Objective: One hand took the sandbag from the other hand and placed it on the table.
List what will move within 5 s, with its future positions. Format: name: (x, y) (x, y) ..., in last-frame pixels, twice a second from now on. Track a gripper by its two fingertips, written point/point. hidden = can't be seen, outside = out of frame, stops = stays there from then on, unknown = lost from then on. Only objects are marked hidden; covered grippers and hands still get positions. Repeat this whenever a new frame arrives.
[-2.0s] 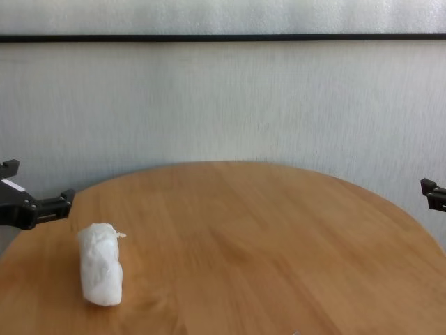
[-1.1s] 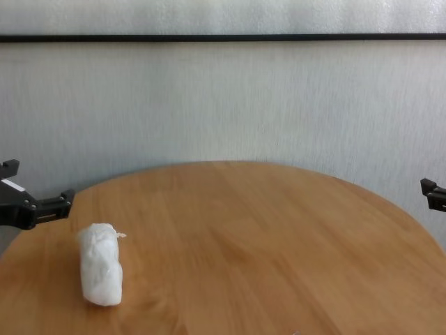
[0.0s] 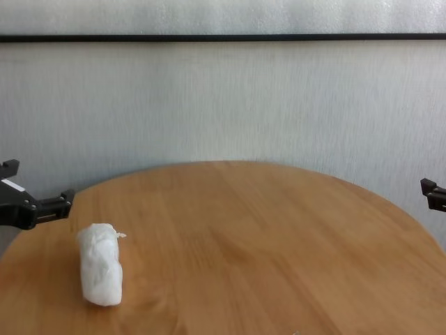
robot's left gripper: (18, 153)/(71, 181) (22, 154)/(74, 182) (44, 165)/(95, 189) (65, 196)/(119, 211) (72, 210)/(130, 221) (73, 222)/(131, 229) (68, 232)/(126, 239) (68, 244)/(126, 250) (70, 248)/(128, 254) stops

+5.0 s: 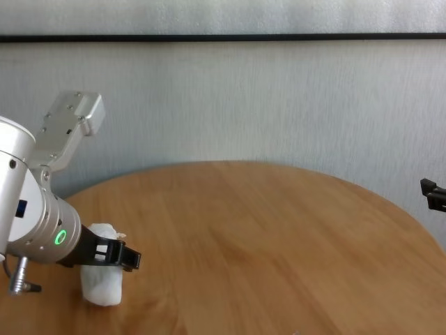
white sandbag: (100, 265) (102, 264) (102, 264) (103, 264) (110, 259) (118, 254) (157, 214) (232, 165) (292, 125) (289, 121) (287, 117)
robot's left gripper: (72, 250)/(126, 255) (79, 250)/(121, 254) (83, 251)/(117, 254) (85, 251)/(114, 254) (86, 251)/(113, 254) (93, 246)/(120, 249) (135, 203)/(160, 206) (215, 140)/(241, 144) (269, 118)/(295, 124) (269, 122)/(292, 129) (270, 106)/(292, 112)

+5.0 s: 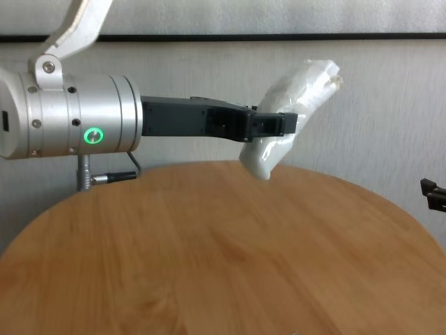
robot's right gripper: (418, 182)/outside (408, 132)/outside (398, 78)/outside (380, 61)/(422, 81) (359, 56)/(392, 88) (349, 54)/(375, 97) (342, 56)/(362, 105) (323, 55)/(342, 106) (302, 61)/(320, 111) (287, 67)/(305, 117) (279, 67)/(297, 117)

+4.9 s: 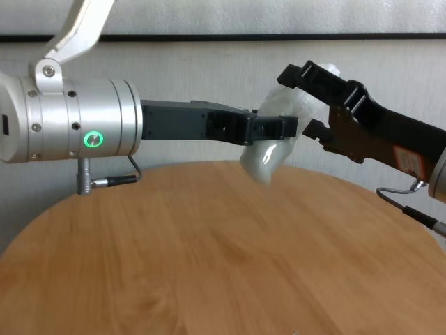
white sandbag: (288, 120) (288, 120) (287, 120) (287, 120) (287, 119) (287, 119) (286, 117) (287, 116) (304, 111) (334, 116) (367, 129)
robot's left gripper: (273, 106)/(295, 111) (273, 106)/(295, 111) (273, 106)/(295, 111) (273, 106)/(295, 111) (273, 106)/(295, 111) (273, 106)/(295, 111) (273, 105)/(296, 111) (269, 105)/(301, 112) (261, 104)/(305, 114) (233, 98)/(281, 105) (187, 90)/(237, 93)
robot's right gripper: (281, 67)/(298, 118) (275, 65)/(294, 115) (276, 67)/(293, 113) (279, 74)/(291, 107) (280, 77)/(291, 105) (281, 75)/(291, 103) (278, 74)/(288, 102) (278, 73)/(287, 102) (293, 70)/(302, 98) (322, 73)/(334, 97) (353, 91)/(370, 107)

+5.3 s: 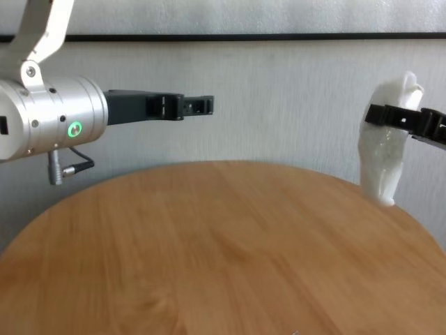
white sandbag: (387, 137) (398, 155) (399, 179) (387, 197) (384, 207) (375, 210) (355, 208) (362, 210) (369, 212) (375, 214) (376, 215)
robot's left gripper: (164, 90)/(215, 94) (149, 96)/(201, 100) (150, 97)/(202, 101) (151, 96)/(202, 100) (152, 96)/(203, 100) (152, 95)/(203, 99) (152, 95)/(203, 99) (152, 95)/(203, 99) (144, 92)/(196, 96) (113, 90)/(167, 94) (99, 95)/(153, 97)
robot's right gripper: (361, 106)/(381, 118) (371, 132)/(392, 137) (371, 158)/(393, 160) (360, 182)/(382, 182) (356, 192)/(377, 191) (357, 198)/(379, 197) (353, 198)/(383, 197) (349, 196)/(386, 194) (330, 166)/(368, 160) (288, 126)/(327, 116) (248, 110)/(289, 101)

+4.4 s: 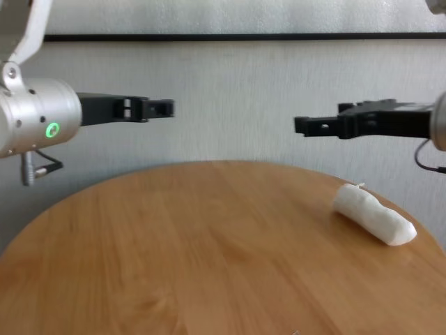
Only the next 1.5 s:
robot's left gripper: (120, 90)/(173, 94) (99, 94)/(153, 96) (103, 99)/(157, 100) (105, 100)/(159, 101)
robot's right gripper: (297, 132)/(336, 122) (255, 112)/(295, 102) (228, 111)/(269, 101) (223, 118)/(264, 107)

